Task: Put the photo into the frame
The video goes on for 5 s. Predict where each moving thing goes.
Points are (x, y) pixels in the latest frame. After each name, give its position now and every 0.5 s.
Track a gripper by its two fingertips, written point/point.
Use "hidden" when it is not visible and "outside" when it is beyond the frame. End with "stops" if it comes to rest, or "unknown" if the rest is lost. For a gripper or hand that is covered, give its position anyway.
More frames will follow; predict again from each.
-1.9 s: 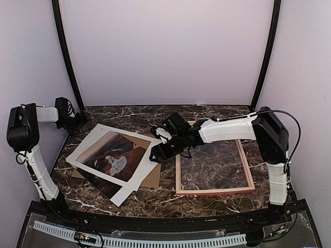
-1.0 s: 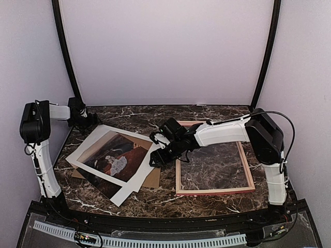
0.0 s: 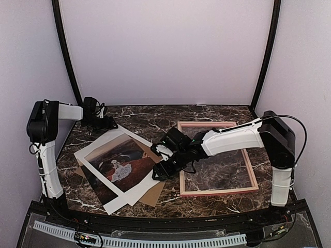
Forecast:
white mat border: (124, 160) (128, 162) (128, 162) (128, 162) (128, 162) (128, 162) (131, 159) (132, 157) (131, 163) stops
robot's left gripper: (108, 131)/(118, 127) (102, 122)/(115, 119) (97, 140)/(112, 134) (98, 168)/(112, 161) (96, 178)/(109, 170) (98, 178)/(110, 170) (102, 173)/(113, 166) (105, 168)/(117, 162) (103, 165)/(116, 159) (95, 165)/(110, 161) (95, 169)/(111, 163)
robot's right gripper: (154, 178)/(166, 172) (158, 157)/(172, 150) (158, 153)/(170, 148) (156, 155)/(166, 150) (155, 156)/(163, 152) (155, 156)/(163, 152) (159, 160)/(166, 158) (160, 163)/(167, 161) (165, 163)/(168, 162) (166, 161)/(168, 160) (166, 160)/(168, 159)

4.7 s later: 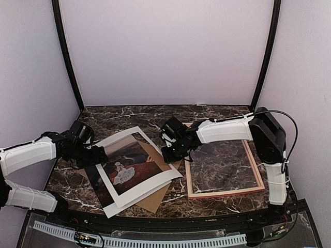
white mat border: (131, 162) (131, 161) (131, 160) (131, 159) (131, 156) (130, 152) (128, 137) (125, 122) (137, 112) (190, 115) (202, 135)
robot's left gripper: (92, 164)/(108, 159) (97, 173)/(113, 165) (100, 177)/(114, 167) (104, 172)/(113, 161) (104, 160)/(110, 150) (103, 154)/(107, 148) (105, 150)/(105, 149) (106, 125)/(106, 124) (124, 90)/(124, 90) (182, 88)/(182, 88) (180, 137)/(181, 137)
robot's right gripper: (166, 161)/(168, 160) (166, 160)/(168, 159) (165, 160)/(167, 159) (165, 160)/(167, 159) (165, 160)/(167, 159) (165, 160)/(167, 159) (164, 160)/(168, 159) (164, 144)/(177, 142) (224, 133)/(239, 135) (248, 140)/(262, 144) (244, 143)/(257, 148)

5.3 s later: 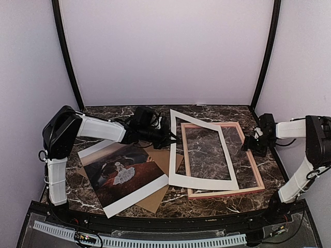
white mat border: (199, 152) (202, 154) (209, 155) (212, 156) stops
photo of figure in white dress: (121, 169) (119, 169) (115, 170) stops
brown backing board: (132, 167) (130, 167) (126, 168) stops
pink wooden picture frame: (220, 158) (218, 158) (214, 158) stops
robot's left gripper: (179, 141)/(179, 141) (179, 146)/(180, 145) (188, 148)/(188, 148) (189, 151)/(191, 150) (187, 154)/(193, 148) (183, 154)/(192, 148) (179, 151)/(189, 146) (175, 150)/(186, 146) (161, 137)/(175, 135) (112, 140)/(131, 136) (95, 158)/(113, 153)
robot's right gripper: (242, 149)/(254, 153) (234, 147)/(246, 152) (232, 149)/(243, 154) (233, 150)/(245, 155) (233, 150)/(245, 155) (233, 150)/(245, 155) (233, 150)/(245, 154) (233, 150)/(245, 154) (236, 149)/(248, 152) (228, 137)/(241, 140) (182, 146)/(198, 142)

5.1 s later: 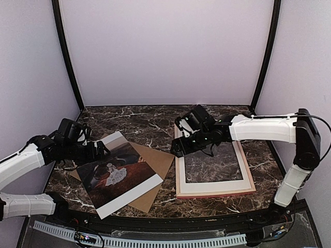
photo of figure in white dress: (113, 170) (113, 170) (113, 170) (113, 170) (114, 170) (116, 169) (116, 168) (117, 165) (123, 158) (128, 151) (152, 151)
robot's left gripper: (93, 159)/(110, 153) (88, 167)/(104, 158) (83, 179)/(100, 169) (80, 184)/(96, 173) (83, 189)/(98, 178) (90, 188)/(100, 176) (93, 179)/(101, 169) (97, 171)/(99, 169) (91, 132)/(92, 132) (101, 108)/(101, 108) (166, 145)/(166, 145)
robot's right gripper: (171, 152)/(187, 147) (150, 164)/(165, 157) (143, 166)/(157, 159) (142, 169)/(155, 162) (141, 169)/(153, 162) (141, 169)/(152, 163) (141, 168)/(152, 163) (141, 168)/(152, 163) (150, 160)/(164, 154) (167, 146)/(182, 140) (189, 139)/(205, 137)

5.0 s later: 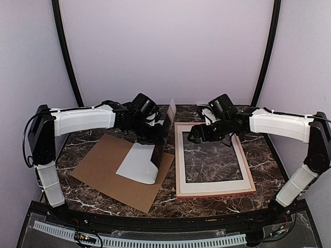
photo of figure in white dress: (152, 151) (167, 154) (170, 155) (169, 156) (169, 156) (183, 156) (197, 156) (212, 157) stops
robot's left gripper: (163, 143)/(164, 143) (185, 155)/(186, 155) (189, 159)/(191, 159) (191, 162)/(195, 161) (190, 163)/(199, 161) (184, 154)/(198, 155) (174, 145)/(189, 148) (173, 146)/(188, 149) (171, 146)/(187, 150) (169, 146)/(185, 150) (168, 146)/(184, 149)
robot's right gripper: (188, 139)/(203, 138) (189, 130)/(205, 132) (186, 134)/(201, 138) (189, 139)/(196, 140) (196, 139)/(197, 139) (216, 137)/(216, 137) (233, 139)/(234, 139) (230, 134)/(230, 134) (229, 133)/(229, 133) (228, 134)/(228, 134) (227, 133)/(231, 133)

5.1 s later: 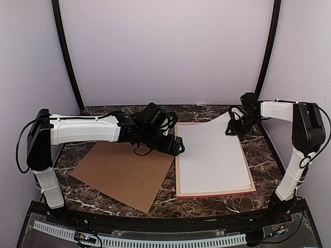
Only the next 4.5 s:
robot's left gripper: (167, 146)/(184, 150) (163, 146)/(180, 150) (155, 145)/(172, 149) (131, 144)/(151, 147) (105, 159)/(124, 155) (97, 171)/(114, 162) (94, 179)/(110, 168) (89, 187)/(106, 176) (93, 191)/(108, 178) (95, 186)/(107, 172)
robot's right gripper: (226, 133)/(232, 133) (229, 133)/(236, 133) (232, 130)/(241, 130) (210, 134)/(222, 133) (159, 151)/(172, 146) (156, 158)/(169, 152) (163, 154)/(176, 150) (160, 156)/(172, 152) (157, 157)/(168, 153) (159, 166)/(169, 162)

